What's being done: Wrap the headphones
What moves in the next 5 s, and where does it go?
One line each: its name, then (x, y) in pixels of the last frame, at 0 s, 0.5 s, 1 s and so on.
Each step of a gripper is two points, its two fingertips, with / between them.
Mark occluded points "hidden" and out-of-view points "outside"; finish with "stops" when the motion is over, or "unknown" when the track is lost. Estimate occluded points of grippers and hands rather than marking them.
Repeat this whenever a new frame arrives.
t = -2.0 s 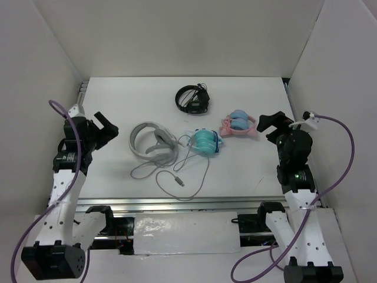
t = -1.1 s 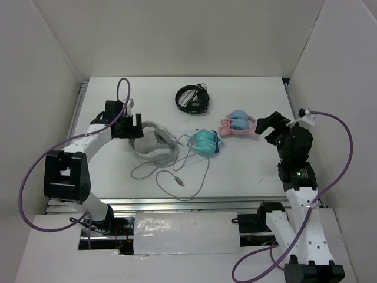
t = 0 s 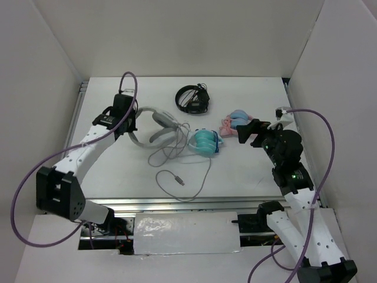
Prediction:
white-grey wired headphones: (154, 127) (152, 109) (151, 103) (150, 114) (129, 95) (79, 79) (65, 78) (101, 77) (125, 64) (117, 32) (120, 40)
robot's left gripper: (129, 126)/(129, 126) (123, 99)/(123, 99) (120, 101)/(120, 101) (119, 114)/(119, 114) (107, 112)/(107, 112) (53, 100)/(53, 100) (30, 105)/(30, 105) (79, 92)/(79, 92) (106, 76)/(106, 76) (84, 33)/(84, 33) (92, 49)/(92, 49)
robot's right gripper: (237, 126)/(256, 127) (204, 126)/(220, 116) (183, 108)/(193, 97) (194, 85)/(194, 85) (257, 97)/(257, 97) (306, 144)/(306, 144) (311, 153)/(311, 155) (243, 128)/(261, 133) (186, 131)/(200, 118) (167, 114)/(180, 103) (179, 156)/(179, 156)

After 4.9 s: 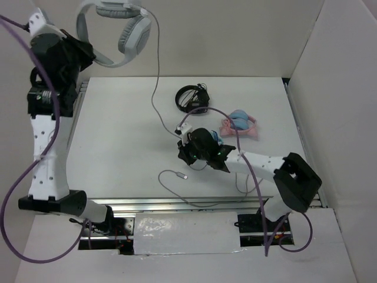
white-grey wired headphones: (115, 32) (146, 89) (171, 136) (187, 170) (191, 174) (190, 124) (164, 84) (164, 98) (172, 125) (178, 154) (182, 168)
robot's left gripper: (89, 45)/(89, 45) (118, 98)/(118, 98) (144, 128)/(144, 128) (171, 149)/(171, 149) (176, 149)/(176, 149) (168, 111)/(168, 111) (132, 87)/(132, 87) (126, 102)/(126, 102) (141, 134)/(141, 134) (147, 147)/(147, 147) (160, 152)/(160, 152)
robot's right gripper: (179, 155)/(179, 155) (178, 147)/(178, 147) (202, 99)/(202, 99) (223, 40)/(223, 40) (222, 89)/(222, 89) (202, 128)/(202, 128) (185, 149)/(185, 149) (188, 143)/(188, 143) (199, 122)/(201, 122) (211, 96)/(215, 95) (204, 98)/(215, 93)

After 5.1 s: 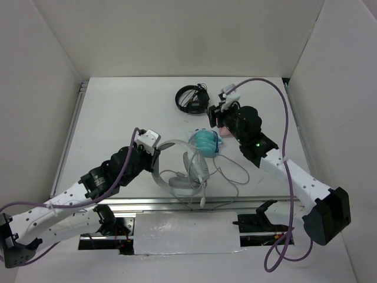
white-grey wired headphones: (182, 169) (180, 158) (173, 133) (164, 124) (151, 110) (133, 94) (127, 97) (144, 120) (169, 138) (171, 145) (174, 123)
robot's left gripper: (160, 151)/(160, 151) (156, 146)/(156, 146) (144, 123)/(144, 123) (135, 118)/(135, 118) (127, 117)/(127, 117) (107, 103)/(107, 103) (101, 112)/(101, 112) (115, 122)/(115, 122) (149, 136)/(149, 136) (146, 133)/(146, 133) (145, 106)/(145, 106)
robot's right gripper: (206, 110)/(219, 103) (221, 141)/(239, 130) (205, 153)/(222, 142) (204, 104)/(204, 104) (189, 112)/(189, 112) (178, 137)/(178, 137) (173, 146)/(173, 146) (190, 91)/(190, 91) (192, 56)/(192, 56) (209, 76)/(209, 76) (174, 99)/(174, 98)

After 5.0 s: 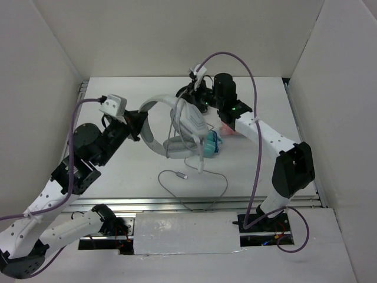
white-grey wired headphones: (175, 126) (165, 77) (153, 43) (126, 50) (153, 108) (175, 154) (177, 146) (165, 112) (154, 77) (147, 81) (147, 102)
robot's left gripper: (147, 112)/(147, 112) (131, 71)/(131, 71) (118, 42)/(118, 42) (85, 54)/(85, 54) (120, 120)/(120, 120) (152, 146)/(152, 146) (156, 140)/(156, 140) (143, 97)/(143, 97) (119, 66)/(119, 66) (83, 53)/(83, 53) (82, 100)/(82, 100)
robot's right gripper: (179, 95)/(180, 95) (149, 112)/(152, 107) (139, 162)/(139, 161) (172, 174)/(172, 174) (197, 122)/(197, 122) (212, 79)/(212, 79) (201, 93)/(201, 93) (171, 117)/(172, 113) (143, 151)/(144, 148) (162, 181)/(162, 181) (163, 164)/(163, 164)

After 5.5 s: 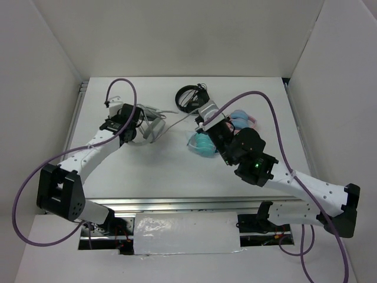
white-grey wired headphones: (146, 123) (178, 143) (190, 152) (184, 152) (185, 143) (178, 108) (178, 88) (167, 81) (167, 70) (159, 90) (162, 120)
robot's left gripper: (118, 132)/(118, 132) (155, 143)/(155, 143) (172, 146)/(172, 146) (157, 139)/(157, 139) (159, 137)/(159, 137) (143, 89)/(143, 89) (141, 74)/(141, 74) (128, 68)/(128, 68) (131, 67)/(131, 67) (118, 83)/(118, 83) (138, 132)/(138, 132)
robot's right gripper: (199, 98)/(199, 98) (219, 57)/(219, 57) (212, 72)/(212, 72) (232, 72)/(232, 72) (229, 74)/(229, 74) (184, 102)/(184, 102) (154, 114)/(156, 112) (150, 123)/(150, 123) (161, 172)/(161, 172) (175, 169)/(175, 169) (195, 134)/(195, 134)

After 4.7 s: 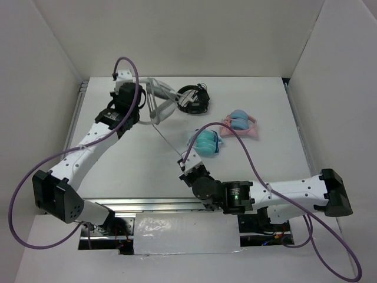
white-grey wired headphones: (155, 101) (166, 126) (176, 145) (177, 156) (172, 155) (164, 144) (156, 134) (146, 127) (135, 120) (133, 115) (132, 111)
robot's left gripper: (124, 103)/(124, 103) (142, 139)/(142, 139) (157, 146)/(157, 146) (152, 149)/(152, 149) (146, 145)/(146, 145) (137, 139)/(137, 139) (132, 136)/(132, 136) (120, 135)/(120, 135) (115, 131)/(115, 131) (113, 125)/(115, 123) (105, 128)/(118, 118)
robot's right gripper: (184, 159)/(184, 159) (198, 120)/(198, 120) (190, 112)/(190, 112) (186, 132)/(187, 126) (184, 138)/(189, 120) (198, 135)/(200, 115) (206, 120)/(220, 110) (224, 123)/(242, 127) (223, 131)/(242, 134) stops

